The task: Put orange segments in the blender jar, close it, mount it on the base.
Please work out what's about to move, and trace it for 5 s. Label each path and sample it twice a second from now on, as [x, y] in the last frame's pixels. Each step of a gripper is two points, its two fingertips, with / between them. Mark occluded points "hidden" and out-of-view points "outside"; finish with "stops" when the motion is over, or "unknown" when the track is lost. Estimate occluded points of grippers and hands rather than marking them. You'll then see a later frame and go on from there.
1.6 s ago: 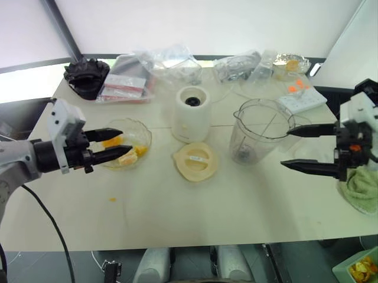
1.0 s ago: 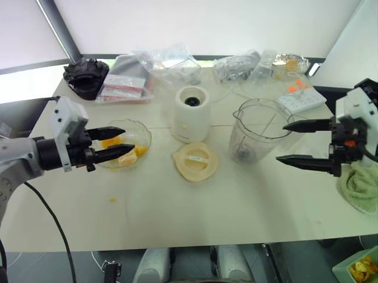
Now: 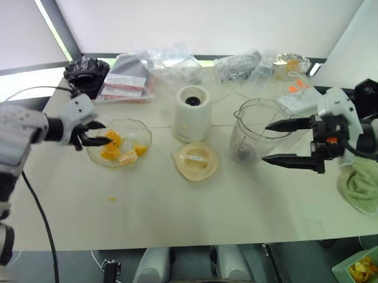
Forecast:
peeled orange segment: [128, 158] [128, 158] [128, 158] [128, 157] [129, 156] [130, 154] [130, 150] [140, 135] [207, 109] [273, 84] [267, 114]
left gripper: [106, 126]/[113, 140] [115, 138]/[120, 150] [125, 150]/[126, 161] [129, 153]/[131, 162] [131, 152]/[133, 162] [130, 150]/[135, 160] [129, 148]/[135, 158] [136, 131]/[145, 141] [203, 108]/[215, 119] [270, 84]/[285, 96] [270, 103]/[279, 118]
right gripper: [265, 128]/[261, 159] [263, 127]/[260, 158] [262, 126]/[259, 157] [261, 126]/[258, 156] [262, 124]/[258, 154] [261, 122]/[256, 152] [261, 119]/[256, 150] [263, 124]/[257, 154] [279, 134]/[264, 162] [295, 145]/[271, 171] [307, 150]/[278, 174]

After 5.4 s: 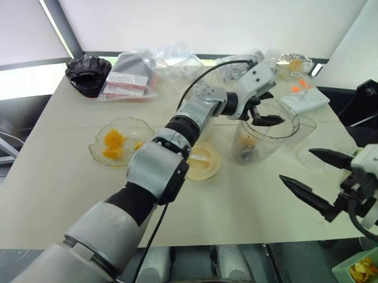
translucent plastic measuring cup: [324, 147] [324, 147] [324, 147] [324, 147] [324, 147] [324, 147] [321, 146] [322, 146] [327, 149] [325, 144] [338, 125]
left gripper: [274, 96]/[285, 121] [232, 83]/[244, 102] [197, 115]/[205, 136] [190, 137]/[199, 157] [190, 139]/[200, 160] [189, 138]/[200, 158] [188, 136]/[199, 157] [187, 135]/[199, 156] [189, 134]/[200, 156] [191, 132]/[202, 153] [192, 129]/[204, 151]
right gripper: [308, 150]/[279, 175] [336, 163]/[301, 180] [371, 166]/[335, 170] [360, 164]/[340, 165] [356, 160]/[343, 164] [356, 156]/[343, 158] [350, 152]/[340, 154] [344, 151]/[336, 154] [339, 154]/[333, 157] [339, 150]/[334, 152] [353, 134]/[348, 136]

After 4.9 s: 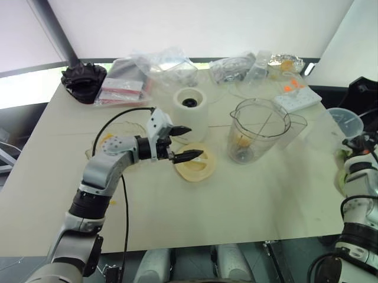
translucent plastic measuring cup: [335, 131] [351, 100] [340, 83] [327, 83] [319, 86] [315, 90] [311, 93] [307, 95] [327, 83] [351, 107] [340, 131]
left gripper: [192, 130]/[204, 152] [194, 128]/[206, 151] [195, 128]/[207, 150] [195, 127]/[208, 150] [196, 127]/[209, 150] [197, 126]/[210, 149] [198, 126]/[211, 148] [199, 125]/[212, 148] [199, 125]/[212, 147] stops
right gripper: [348, 140]/[343, 142] [373, 113]/[368, 112] [368, 90]/[364, 92] [353, 86]/[349, 90] [345, 87]/[341, 92] [342, 88]/[338, 94] [339, 90]/[335, 96] [335, 93]/[332, 98] [353, 88]/[348, 92] outside [348, 143]/[343, 145]

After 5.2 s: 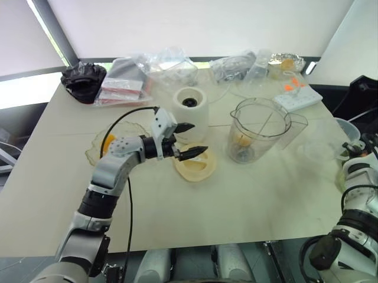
translucent plastic measuring cup: [331, 139] [330, 149] [331, 149] [334, 152] [337, 153] [337, 153] [337, 153] [336, 152] [335, 152] stops
beige blender lid: [196, 162] [196, 162] [196, 162] [197, 162] [199, 162] [199, 162] [199, 163] [197, 159] [194, 153] [192, 150] [193, 147]
left gripper: [195, 126]/[209, 147] [195, 124]/[209, 146] [198, 124]/[209, 147] [200, 128]/[204, 150] [205, 144]/[204, 159] [202, 151]/[202, 164] [200, 156]/[201, 165] [197, 152]/[199, 160] [193, 145]/[196, 153] [190, 142]/[193, 151] [191, 140]/[194, 148]
right gripper: [348, 143]/[343, 145] [349, 155]/[341, 158] [356, 163]/[338, 167] [339, 172]/[313, 175] [312, 169]/[287, 179] [310, 165]/[285, 175] [312, 161]/[286, 170] [314, 156]/[290, 158] [311, 146]/[289, 145] [304, 138]/[286, 137] [292, 134]/[285, 134]

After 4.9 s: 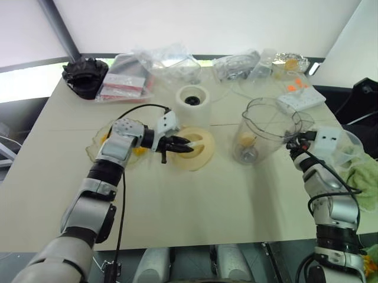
peeled orange segment: [247, 140] [240, 141] [212, 153] [210, 156] [210, 156] [210, 156] [210, 156] [212, 158] [211, 159] [210, 157] [210, 155]
beige blender lid: [193, 149] [192, 140] [203, 90] [219, 116] [227, 133] [234, 126] [219, 137] [224, 139] [223, 137] [220, 134] [218, 128]
clear blender jar: [267, 130] [260, 132] [226, 143] [222, 146] [222, 146] [221, 146] [220, 146] [223, 149] [221, 149] [220, 148] [219, 146]
left gripper: [191, 141]/[194, 150] [190, 133]/[194, 141] [198, 81]/[204, 92] [218, 105]/[221, 117] [229, 124]/[230, 134] [237, 119]/[237, 128] [221, 129]/[221, 138] [227, 130]/[227, 139] [223, 128]/[226, 136] [221, 122]/[227, 134] [218, 112]/[230, 124]
right gripper: [294, 134]/[286, 133] [286, 137]/[281, 140] [256, 143]/[251, 146] [252, 145]/[247, 147] [253, 149]/[247, 152] [251, 149]/[246, 152] [250, 146]/[245, 149] [252, 149]/[247, 152] [251, 147]/[246, 150] [252, 144]/[244, 146] [253, 139]/[243, 140]

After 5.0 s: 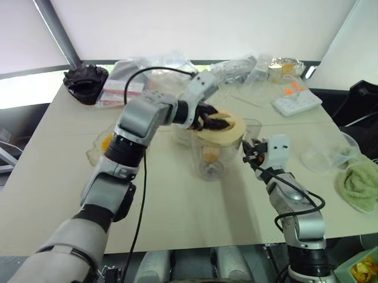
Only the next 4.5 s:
peeled orange segment: [210, 155] [210, 156] [224, 122] [209, 52] [187, 65] [184, 75] [184, 77] [186, 83] stops
beige blender lid: [218, 128] [217, 130] [243, 86] [232, 0] [192, 4] [189, 22] [190, 24] [188, 36] stops
clear blender jar: [219, 146] [219, 146] [239, 110] [223, 32] [194, 49] [190, 61] [191, 63] [190, 70] stops
left gripper: [218, 112]/[230, 124] [203, 53]/[220, 56] [155, 120]/[169, 128] [156, 133]/[169, 140] [158, 136]/[172, 143] [161, 134]/[176, 141] [159, 137]/[174, 145] [164, 138]/[178, 146] [164, 137]/[179, 146] [168, 137]/[182, 146]
right gripper: [253, 139]/[243, 140] [252, 138]/[243, 141] [273, 106]/[266, 108] [265, 18]/[259, 21] [231, 36]/[226, 38] [225, 49]/[220, 51] [224, 52]/[219, 54] [223, 56]/[217, 59] [225, 57]/[219, 60] [234, 78]/[215, 84]

